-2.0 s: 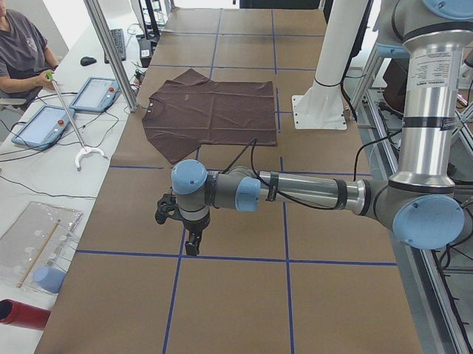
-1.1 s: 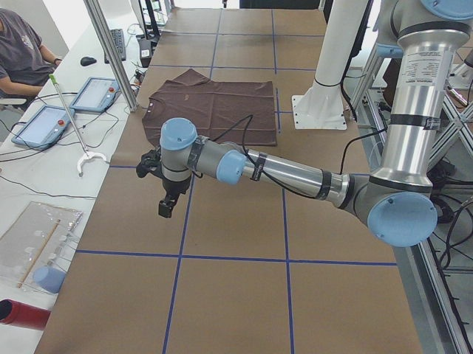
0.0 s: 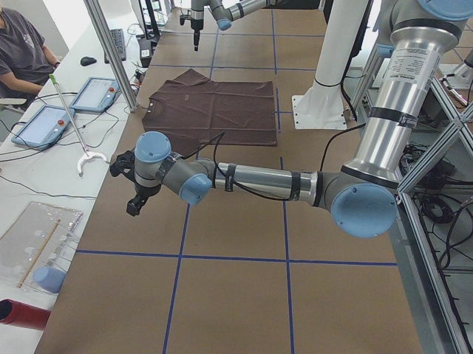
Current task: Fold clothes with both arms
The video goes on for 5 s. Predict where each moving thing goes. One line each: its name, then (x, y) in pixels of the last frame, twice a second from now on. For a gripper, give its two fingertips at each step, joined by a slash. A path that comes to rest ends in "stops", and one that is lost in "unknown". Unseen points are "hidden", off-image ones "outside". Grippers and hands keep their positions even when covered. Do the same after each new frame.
robot's left gripper: (134, 205)/(151, 186) (131, 199)/(148, 181) (131, 199)/(148, 180) (131, 199)/(148, 181) (131, 199)/(148, 181) (131, 199)/(148, 181) (131, 200)/(148, 181) (131, 200)/(148, 181) (130, 198)/(147, 179) (138, 174)/(151, 157) (160, 156)/(165, 140)
robot's right gripper: (192, 62)/(194, 56) (190, 72)/(192, 66) (191, 73)/(193, 67) (191, 73)/(193, 67) (190, 73)/(191, 69) (189, 71)/(189, 71) (182, 72)/(183, 72) (180, 87)/(180, 86) (183, 94)/(183, 91) (182, 85)/(184, 78) (193, 62)/(195, 55)

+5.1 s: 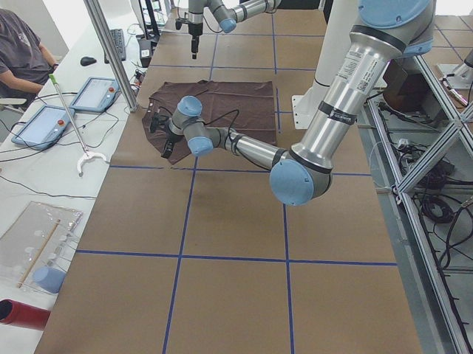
robot's left gripper: (162, 156)/(167, 140) (171, 162)/(174, 147) (172, 163)/(174, 150) (171, 167)/(173, 154) (170, 166)/(172, 157) (171, 163)/(171, 161) (171, 156)/(171, 156) (169, 124)/(169, 123) (178, 112)/(178, 112) (180, 111)/(181, 111) (182, 114)/(183, 102)

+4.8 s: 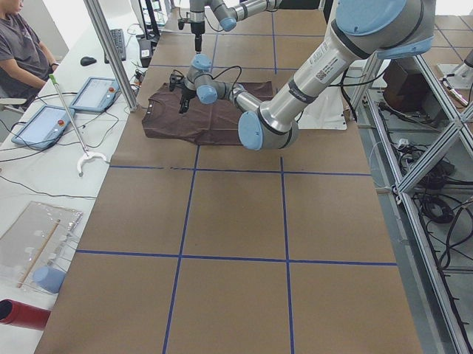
robot's left gripper: (181, 113)/(181, 106) (186, 118)/(189, 105) (197, 121)/(202, 108) (202, 125)/(209, 111) (210, 131)/(216, 116) (210, 131)/(217, 116) (210, 130)/(217, 115) (211, 130)/(217, 115) (211, 130)/(217, 115) (217, 129)/(221, 113) (246, 132)/(244, 117)
robot's right gripper: (199, 58)/(200, 52) (205, 63)/(204, 57) (227, 62)/(226, 57) (246, 73)/(246, 67) (262, 81)/(262, 75) (267, 85)/(267, 78) (268, 85)/(268, 79) (268, 84)/(268, 82) (268, 83)/(268, 83) (270, 80)/(270, 80) (272, 77)/(272, 77)

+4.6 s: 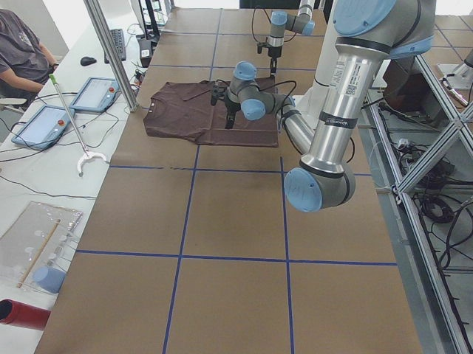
dark brown T-shirt: (213, 112) (213, 112) (213, 112) (214, 111) (214, 111) (214, 111) (214, 112) (215, 112) (218, 109) (229, 107) (236, 108)
robot's left gripper: (226, 128)/(228, 113) (253, 135)/(249, 120) (268, 143)/(263, 130) (272, 148)/(268, 135) (275, 150)/(271, 137) (275, 151)/(271, 139) (275, 151)/(272, 141) (274, 145)/(273, 145) (276, 136)/(276, 135) (293, 116)/(292, 115) (301, 108)/(301, 108)
robot's right gripper: (271, 78)/(271, 78) (272, 76)/(272, 76) (272, 76)/(272, 75) (271, 75)/(271, 75) (271, 75)/(271, 75) (271, 75)/(271, 75) (271, 74)/(271, 74) (270, 74)/(270, 74) (271, 70)/(270, 70) (281, 61)/(281, 61) (284, 55)/(284, 55)

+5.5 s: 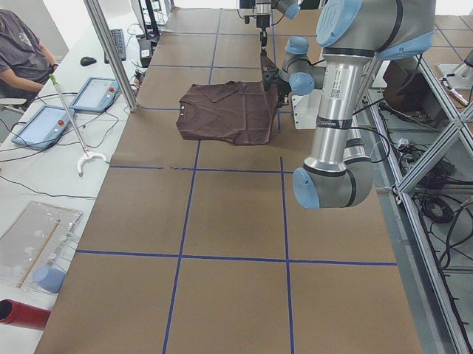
dark brown T-shirt: (231, 109) (225, 110) (220, 111) (216, 111) stops
robot's left gripper: (277, 107)/(277, 107) (246, 110)/(246, 110) (219, 118)/(219, 117) (201, 124)/(201, 124) (191, 126)/(191, 126) (187, 132)/(187, 132) (187, 130)/(187, 129) (186, 131)/(186, 120) (188, 128)/(188, 114) stops
robot's right gripper: (262, 54)/(262, 54) (237, 58)/(237, 58) (221, 63)/(221, 63) (208, 63)/(208, 62) (199, 66)/(199, 66) (196, 69)/(196, 69) (196, 70)/(197, 70) (200, 73)/(203, 69) (218, 77)/(222, 72) (232, 83)/(235, 78) (235, 84)/(238, 79)

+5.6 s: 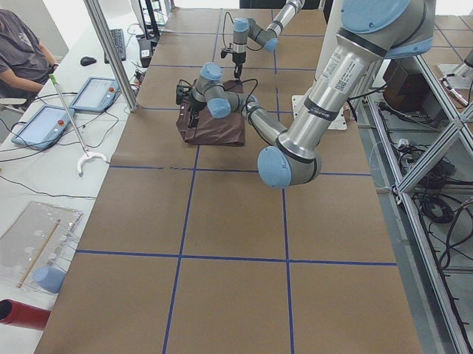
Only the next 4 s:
dark brown T-shirt: (213, 113) (227, 106) (240, 99) (251, 94) stops
robot's left gripper: (189, 127)/(189, 112) (190, 124)/(190, 108) (191, 122)/(192, 107) (211, 123)/(210, 108) (244, 126)/(239, 112) (260, 129)/(253, 116) (258, 130)/(252, 120) (255, 127)/(255, 126) (250, 128)/(250, 128)
robot's right gripper: (238, 83)/(238, 83) (262, 77)/(262, 77) (289, 74)/(288, 73) (281, 71)/(280, 66) (268, 64)/(267, 60) (265, 65)/(264, 61) stops

